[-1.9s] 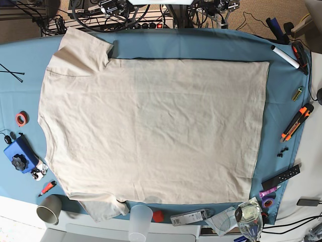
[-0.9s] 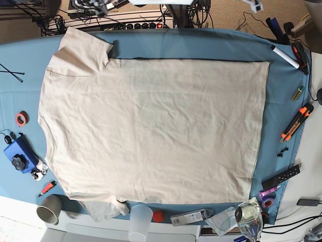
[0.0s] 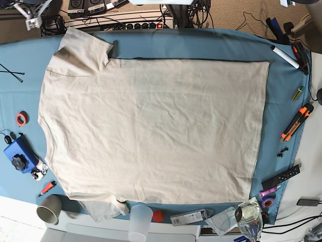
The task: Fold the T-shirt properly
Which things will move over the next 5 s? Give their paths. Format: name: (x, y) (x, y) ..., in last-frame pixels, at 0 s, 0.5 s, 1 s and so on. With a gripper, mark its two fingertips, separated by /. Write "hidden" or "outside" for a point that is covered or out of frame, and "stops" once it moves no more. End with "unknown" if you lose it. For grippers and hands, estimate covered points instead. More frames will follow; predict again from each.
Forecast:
robot's left gripper: outside (264, 11)/(264, 11) (264, 11)/(264, 11) (265, 11)/(264, 11) (265, 12)/(264, 12) (262, 15)/(261, 15) (260, 15)/(260, 15) (260, 15)/(260, 15) (261, 33)/(261, 33) (284, 63)/(269, 63) (275, 71)/(263, 73)
robot's right gripper: (47, 2)/(47, 2) (16, 36)/(16, 36) (13, 36)/(1, 37) (47, 36)/(36, 38) (63, 36)/(55, 35) (64, 36)/(57, 36) (83, 31)/(76, 31) (63, 34)/(63, 34) stops

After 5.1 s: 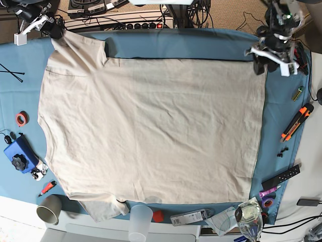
beige T-shirt: (146, 129) (146, 129) (146, 129) (146, 129) (145, 126) (147, 112) (150, 103) (150, 105) (150, 107) (150, 110) (152, 116)
robot's left gripper: (269, 73)/(258, 76) (272, 72)/(261, 76) (273, 72)/(262, 75) (256, 72)/(249, 74) (251, 66)/(250, 66) (255, 51)/(254, 51) (264, 40)/(263, 40) (266, 50)/(265, 50) (268, 57)/(267, 57) (270, 56)/(269, 56) (272, 59)/(271, 59)
robot's right gripper: (63, 32)/(62, 32) (63, 31)/(63, 31) (63, 31)/(63, 31) (63, 31)/(63, 31) (55, 34)/(55, 34) (47, 17)/(47, 17) (51, 19)/(51, 19) (50, 32)/(50, 32) (58, 47)/(58, 47) (58, 53)/(57, 53) (53, 65)/(53, 65)

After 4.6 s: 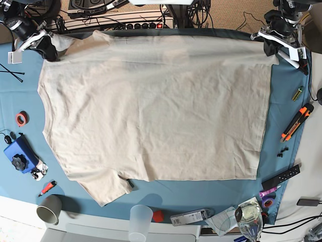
beige T-shirt: (150, 110) (152, 117) (153, 125) (151, 128) (149, 129) (149, 131) (148, 133) stops
robot's left gripper: (270, 56)/(269, 56) (272, 61)/(271, 61) (272, 62)/(271, 63) (271, 78)/(270, 78) (264, 95)/(263, 95) (270, 106)/(269, 106) (262, 114)/(261, 114) (262, 123)/(261, 124) (258, 125)/(256, 125) (256, 133)/(255, 133) (266, 133)/(253, 135)
robot's right gripper: (57, 54)/(57, 54) (52, 66)/(52, 66) (42, 85)/(41, 85) (38, 88)/(37, 88) (43, 93)/(42, 93) (49, 107)/(49, 107) (51, 109)/(51, 109) (49, 133)/(48, 132) (55, 123)/(55, 123) (55, 124)/(54, 124) (51, 129)/(46, 127)

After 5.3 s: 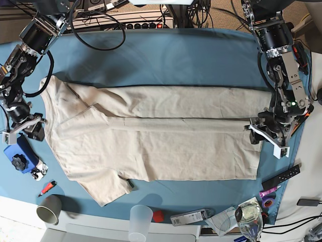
beige T-shirt: (148, 135) (148, 135) (148, 135) (148, 135) (148, 135) (148, 135) (148, 135) (148, 135) (148, 135) (149, 134) (156, 129)
robot's left gripper: (266, 141)/(253, 143) (280, 113)/(267, 116) (266, 101)/(254, 104) (262, 101)/(250, 104) (260, 102)/(249, 105) (261, 104)/(249, 106) (255, 104)/(254, 104) (268, 106)/(259, 108) (257, 103)/(254, 104) (255, 99)/(254, 99) (260, 88)/(259, 89)
robot's right gripper: (45, 135)/(39, 133) (33, 128)/(28, 125) (28, 104)/(23, 101) (36, 96)/(32, 94) (54, 93)/(50, 90) (58, 93)/(55, 92) (57, 91)/(57, 91) (57, 91)/(57, 91) (55, 90)/(54, 90) (54, 90)/(54, 90) (46, 89)/(46, 89)

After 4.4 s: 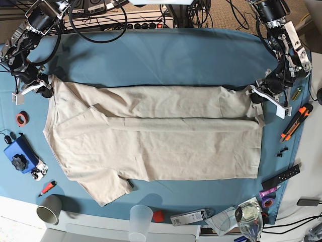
beige T-shirt: (148, 135) (155, 130) (162, 126) (162, 126) (162, 126) (162, 126) (162, 126) (163, 125) (158, 119) (157, 111) (155, 102)
robot's left gripper: (254, 99)/(254, 100) (260, 90)/(259, 91) (271, 80)/(270, 80) (270, 80)/(269, 80) (271, 81)/(270, 81) (270, 81)/(270, 81) (271, 82)/(270, 82) (271, 82)/(270, 82) (276, 81)/(275, 81) (276, 71)/(275, 71) (276, 70)/(274, 70)
robot's right gripper: (54, 90)/(54, 90) (46, 91)/(45, 91) (40, 74)/(40, 74) (43, 75)/(36, 73) (53, 83)/(46, 81) (52, 87)/(44, 85) (70, 91)/(65, 88) (69, 84)/(68, 84) (55, 74)/(55, 74) (53, 55)/(52, 55) (52, 52)/(50, 51)

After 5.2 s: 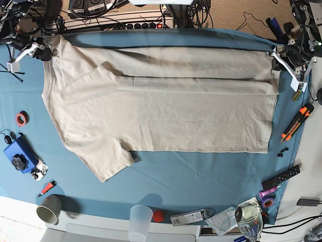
robot's left gripper: (279, 70)/(273, 70) (284, 83)/(277, 81) (282, 91)/(275, 88) (282, 90)/(275, 88) (276, 89)/(268, 87) (275, 89)/(267, 87) (275, 89)/(267, 87) (275, 91)/(267, 89) (275, 91)/(267, 89) (275, 90)/(267, 89) (280, 100)/(271, 98)
robot's right gripper: (52, 53)/(48, 52) (39, 64)/(35, 63) (24, 120)/(20, 119) (51, 151)/(40, 152) (68, 146)/(57, 145) (77, 135)/(70, 135) (68, 117)/(67, 117) (67, 107)/(66, 107) (54, 146)/(47, 146) (75, 143)/(68, 142) (82, 142)/(75, 141)

